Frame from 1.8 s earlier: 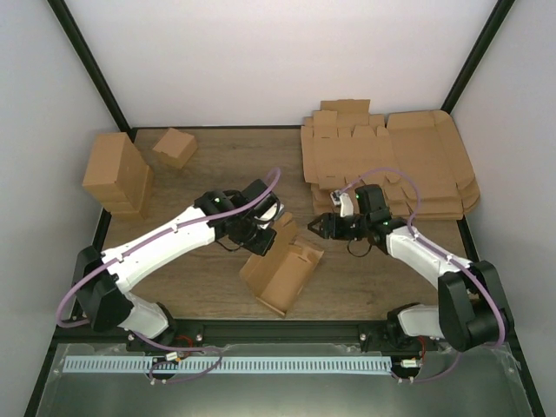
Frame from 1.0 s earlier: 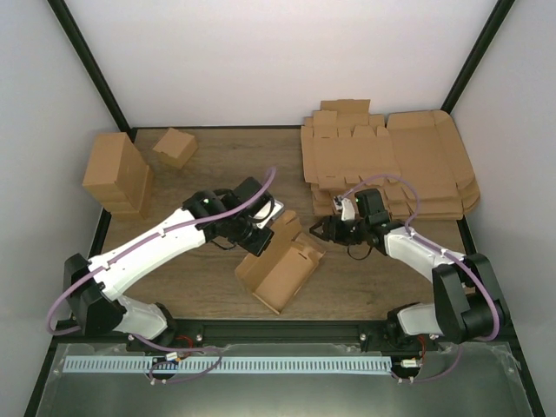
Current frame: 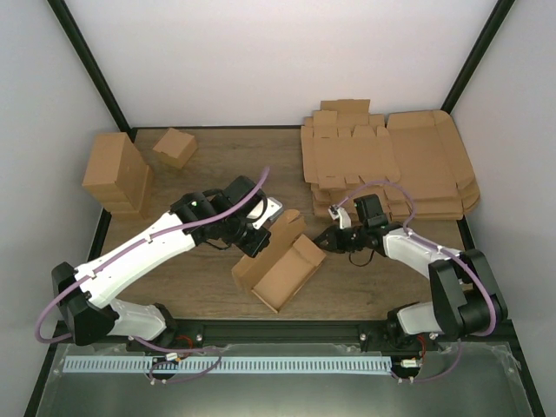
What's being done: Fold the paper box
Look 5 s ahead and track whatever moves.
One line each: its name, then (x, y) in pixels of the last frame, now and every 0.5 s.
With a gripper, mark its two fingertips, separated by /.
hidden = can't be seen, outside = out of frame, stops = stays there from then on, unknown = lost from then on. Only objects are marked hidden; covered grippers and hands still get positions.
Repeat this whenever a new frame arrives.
robot's right gripper: (314, 243)/(315, 243) (309, 251)/(313, 253) (303, 259)/(308, 259) (295, 262)/(305, 259) (300, 263)/(306, 260) (307, 259)/(311, 257) (299, 261)/(308, 256) (299, 256)/(300, 256) (298, 257)/(300, 257) (298, 263)/(307, 258) (297, 264)/(303, 260)

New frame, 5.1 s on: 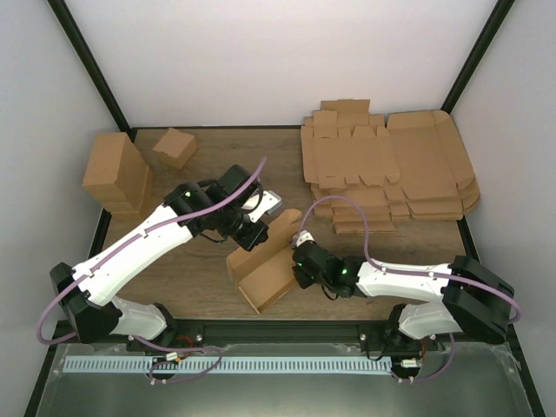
brown cardboard box with lid: (268, 262) (274, 256) (281, 238) (280, 236) (280, 235) (279, 234) (278, 233) (278, 233) stops
robot's left gripper: (265, 237)/(265, 238) (250, 219)/(275, 237) (212, 224)/(245, 228) (220, 232)/(245, 234) (216, 228)/(242, 228) (232, 225)/(248, 226) (240, 229)/(246, 230) (244, 230)/(244, 230) (244, 231)/(244, 231) (245, 229)/(245, 229) (246, 224)/(246, 224)
robot's right gripper: (297, 263)/(300, 261) (306, 261)/(307, 260) (309, 258)/(312, 258) (302, 255)/(317, 254) (311, 238)/(333, 238) (311, 220)/(336, 217) (306, 224)/(324, 220) (309, 226)/(317, 224) (303, 232)/(314, 229) (307, 227)/(312, 226) (309, 225)/(310, 225)

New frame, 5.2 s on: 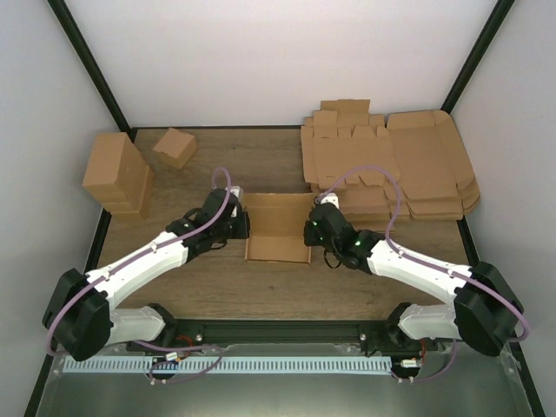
brown cardboard box with lid: (278, 227) (280, 231) (281, 233) (283, 233) (280, 243) (277, 249) (279, 254) (281, 259) (281, 260) (278, 263) (277, 264)
robot's left gripper: (248, 220)/(248, 220) (250, 224)/(250, 224) (248, 229)/(251, 229) (232, 223)/(258, 223) (242, 205)/(265, 211) (267, 226)/(272, 229) (269, 233)/(271, 235) (268, 234)/(269, 234) (263, 231)/(275, 237) (262, 236)/(274, 241) (245, 223)/(262, 225)
robot's right gripper: (310, 222)/(311, 222) (310, 224)/(310, 224) (310, 227)/(311, 227) (312, 229)/(313, 229) (303, 231)/(304, 231) (298, 231)/(299, 231) (294, 231)/(300, 228) (295, 234)/(309, 229) (300, 249)/(322, 246) (299, 275)/(322, 282) (297, 272)/(317, 282)

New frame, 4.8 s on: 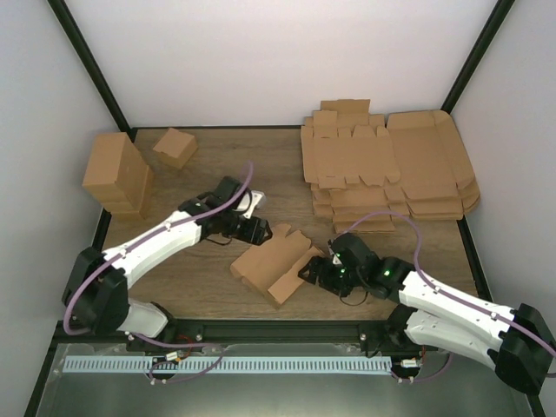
brown cardboard box with lid: (277, 264) (277, 264) (277, 264) (277, 264) (277, 264) (278, 261) (279, 251) (278, 234) (276, 237) (275, 239) (274, 243)
robot's left gripper: (254, 230)/(271, 235) (237, 242)/(256, 243) (228, 245)/(249, 240) (242, 283)/(258, 272) (245, 287)/(253, 277) (250, 281)/(252, 278) (248, 252)/(248, 252) (243, 233)/(243, 233) stops
robot's right gripper: (299, 274)/(319, 284) (297, 272)/(316, 281) (302, 252)/(325, 255) (293, 217)/(314, 214) (290, 219)/(309, 215) (290, 220)/(309, 217) (294, 218)/(313, 214) (303, 223)/(323, 217) (306, 212)/(324, 206) (305, 216)/(312, 213) (303, 223)/(306, 222)

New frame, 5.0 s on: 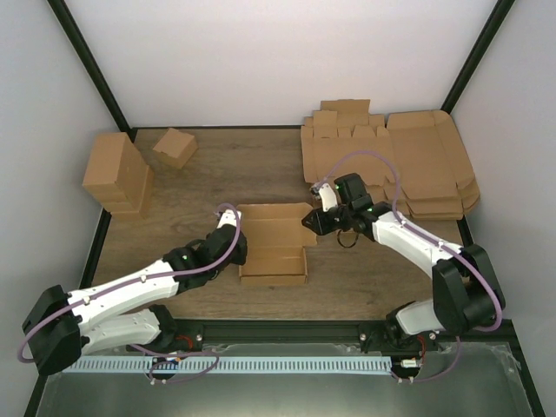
brown cardboard box with lid: (274, 243) (273, 244) (272, 244) (272, 243) (274, 241) (279, 236) (284, 230) (286, 233) (286, 237) (283, 241) (282, 242)
robot's left gripper: (240, 235)/(241, 236) (242, 232)/(242, 232) (241, 233)/(241, 233) (241, 233)/(241, 233) (245, 231)/(245, 231) (250, 227)/(250, 227) (254, 230)/(254, 230) (246, 231)/(265, 231) (243, 222)/(274, 233) (259, 217)/(280, 235) (269, 223)/(280, 235)
robot's right gripper: (303, 223)/(306, 221) (300, 226)/(306, 225) (303, 229)/(313, 227) (304, 230)/(308, 229) (307, 228)/(308, 228) (309, 210)/(310, 210) (311, 217)/(312, 217) (316, 223)/(316, 223) (312, 226)/(313, 226) (307, 225)/(308, 225) (306, 225)/(306, 225)

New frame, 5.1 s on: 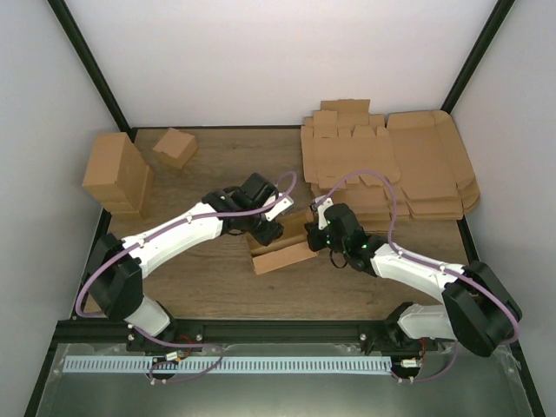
brown cardboard box with lid: (281, 242) (282, 242) (285, 246) (288, 248) (288, 248) (288, 248) (289, 249) (291, 251) (295, 252) (298, 252) (300, 255)
robot's left gripper: (270, 222)/(280, 234) (273, 218)/(278, 224) (276, 224)/(276, 224) (276, 229)/(276, 229) (276, 229)/(276, 229) (277, 230)/(277, 230) (280, 233)/(280, 233) (282, 235)/(282, 235) (285, 238)/(285, 238) (294, 241)/(295, 241) (294, 248)/(295, 249)
robot's right gripper: (306, 226)/(306, 225) (305, 226)/(306, 226) (304, 227)/(308, 225) (300, 224)/(317, 219) (305, 255)/(318, 253) (301, 267)/(316, 269) (294, 264)/(308, 267) (290, 264)/(310, 269) (293, 260)/(314, 268) (294, 261)/(314, 269) (295, 258)/(313, 264)

